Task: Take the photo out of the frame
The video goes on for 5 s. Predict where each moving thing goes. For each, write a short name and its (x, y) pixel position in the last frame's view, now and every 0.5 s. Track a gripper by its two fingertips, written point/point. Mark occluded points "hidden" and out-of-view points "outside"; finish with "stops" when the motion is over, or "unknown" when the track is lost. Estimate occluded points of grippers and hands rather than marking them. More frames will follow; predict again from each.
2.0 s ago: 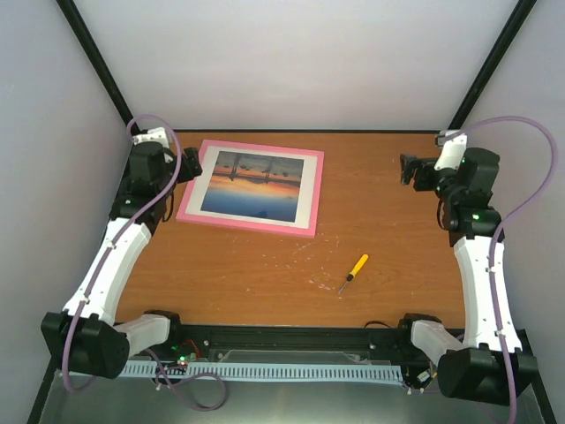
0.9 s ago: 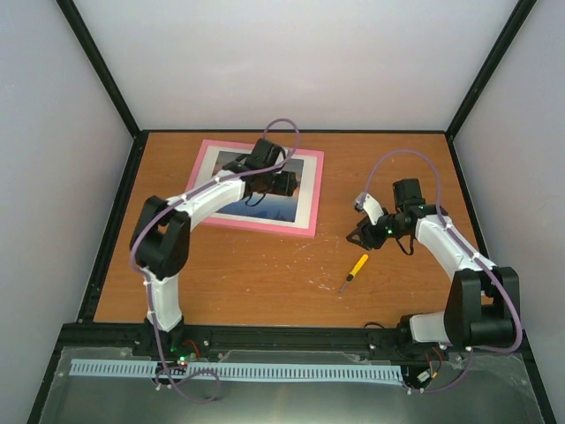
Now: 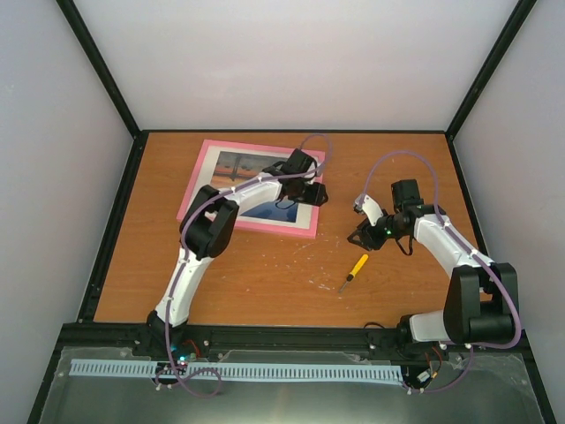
pink picture frame: (256, 185) (279, 195) (280, 196) (280, 196) (279, 197) (274, 199) (274, 200) (274, 200) (274, 200) (278, 200) (283, 202)
robot's left gripper: (314, 199)/(327, 201) (335, 214)/(344, 217) (306, 202)/(327, 208) (264, 247)/(287, 249) (256, 242)/(279, 239) (246, 233)/(269, 228) (239, 228)/(262, 225) (232, 219)/(256, 221) (228, 219)/(252, 225) (233, 214)/(253, 221) (264, 223)/(280, 246)
robot's right gripper: (348, 240)/(357, 230) (348, 240)/(356, 230) (349, 226)/(360, 216) (342, 190)/(357, 183) (338, 202)/(347, 199) (331, 224)/(337, 222) (322, 228)/(330, 219) (300, 250)/(304, 240) (300, 260)/(303, 249) (306, 257)/(308, 251) (322, 247)/(323, 242)

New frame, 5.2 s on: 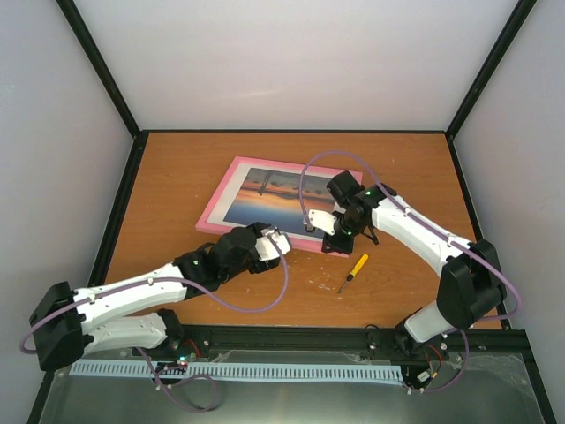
pink picture frame: (285, 203) (281, 208) (281, 208) (281, 208) (284, 201) (289, 185) (288, 174) (283, 177) (273, 187) (269, 210) (278, 218)
robot's left gripper: (270, 225)/(281, 249) (272, 223)/(279, 248) (275, 233)/(278, 248) (278, 234)/(278, 242) (293, 208)/(295, 216) (304, 182)/(307, 189) (304, 157)/(310, 163) (299, 136)/(306, 140) (255, 147)/(262, 146) (229, 180)/(234, 177) (236, 191)/(240, 188)
robot's right gripper: (324, 250)/(325, 245) (321, 253)/(322, 248) (321, 254)/(322, 249) (321, 252)/(323, 245) (342, 208)/(355, 184) (370, 194)/(393, 173) (355, 219)/(374, 204) (347, 229)/(363, 215) stops

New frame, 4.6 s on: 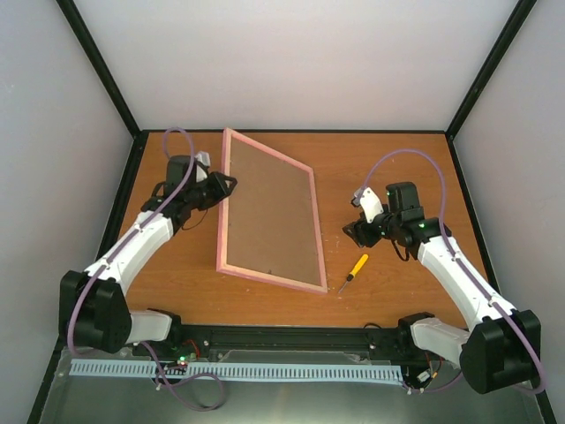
pink picture frame: (270, 215) (280, 220) (284, 230) stops
robot's left gripper: (231, 185)/(235, 182) (238, 194)/(242, 191) (235, 221)/(242, 214) (227, 223)/(238, 213) (214, 196)/(228, 189) (198, 210)/(221, 201) (222, 195)/(246, 196) (212, 199)/(239, 201) (208, 201)/(235, 203) stops
robot's right gripper: (344, 229)/(360, 216) (344, 231)/(360, 218) (344, 232)/(359, 220) (344, 233)/(359, 220) (350, 230)/(366, 218) (363, 254)/(378, 239) (352, 263)/(363, 251) (348, 261)/(360, 251) (347, 262)/(359, 252) (349, 260)/(361, 249) (352, 257)/(365, 246)

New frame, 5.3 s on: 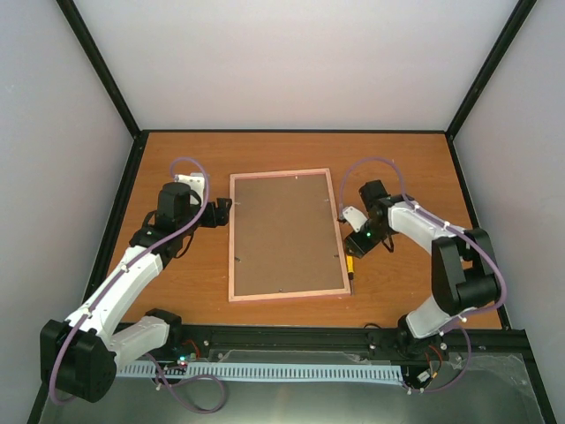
yellow screwdriver: (350, 268) (362, 269) (374, 270) (377, 266) (366, 236) (343, 198) (346, 202) (352, 199) (352, 200) (343, 206) (324, 237)
robot's left gripper: (203, 200)/(231, 202) (203, 200)/(231, 202) (203, 200)/(231, 202) (203, 200)/(231, 202) (206, 203)/(230, 204) (268, 212)/(286, 222) (318, 213)/(331, 222) (336, 221)/(348, 229) (343, 224)/(346, 226) (333, 229)/(334, 229) (312, 256)/(313, 256)
robot's right gripper: (347, 254)/(359, 243) (348, 256)/(359, 247) (359, 261)/(372, 248) (371, 269)/(380, 260) (363, 231)/(366, 228) (338, 205)/(341, 204) (346, 198)/(349, 199) (352, 197)/(355, 197) (352, 197)/(355, 198) (339, 196)/(360, 193) (342, 234)/(347, 208)

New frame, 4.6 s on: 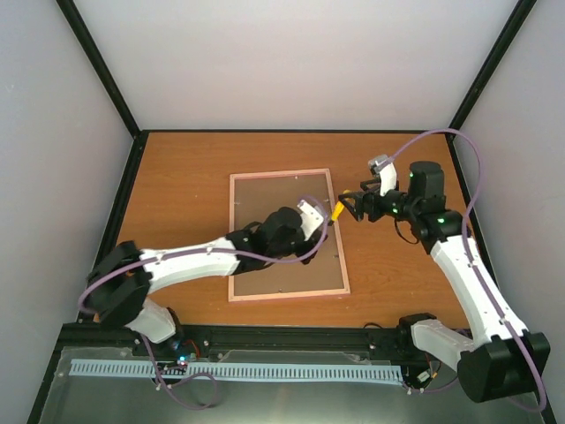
pink picture frame: (285, 233) (285, 233) (285, 233) (285, 233) (285, 233) (285, 233) (285, 233) (285, 233) (286, 233) (310, 234) (324, 236)
yellow screwdriver: (334, 217) (321, 244) (314, 256) (314, 255) (313, 255) (313, 250) (319, 228) (327, 213) (326, 217) (322, 221) (310, 225)
robot's left gripper: (326, 236)/(326, 237) (306, 265)/(306, 266) (300, 271)/(300, 272) (299, 271)/(299, 271) (299, 270)/(299, 271) (298, 268)/(298, 270) (253, 241)/(275, 248) (221, 264)/(240, 260) (225, 268)/(237, 266) (251, 258)/(255, 258) (260, 254)/(273, 256)
robot's right gripper: (340, 197)/(360, 185) (335, 245)/(335, 222) (319, 265)/(316, 244) (317, 260)/(316, 246) (317, 257)/(316, 246) (316, 256)/(316, 250) (322, 222)/(324, 217) (330, 220)/(334, 217) (326, 218)/(330, 214) (325, 218)/(328, 215) (311, 229)/(314, 225)

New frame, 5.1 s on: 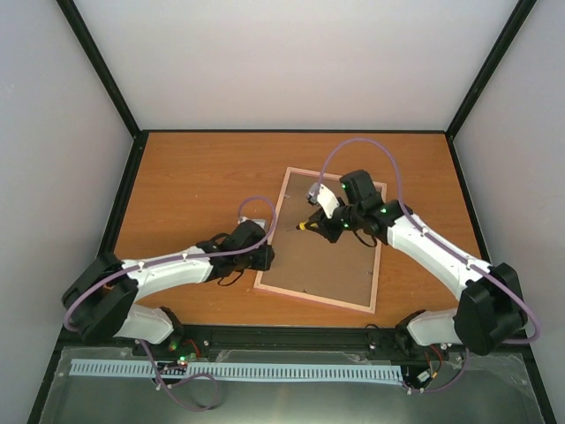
yellow screwdriver: (305, 226) (298, 234) (294, 238) stops
robot's left gripper: (258, 253)/(273, 256) (253, 264)/(265, 265) (267, 263)/(273, 263) (267, 262)/(272, 262) (267, 262)/(271, 262) (266, 262)/(271, 263) stops
robot's right gripper: (306, 225)/(309, 222) (293, 234)/(296, 230) (292, 239)/(294, 235) (285, 238)/(287, 235) (286, 241)/(288, 236) (285, 238)/(288, 234) (291, 239)/(293, 234) (296, 233)/(299, 229) (289, 240)/(292, 236) (288, 239)/(290, 235) (293, 239)/(296, 235)

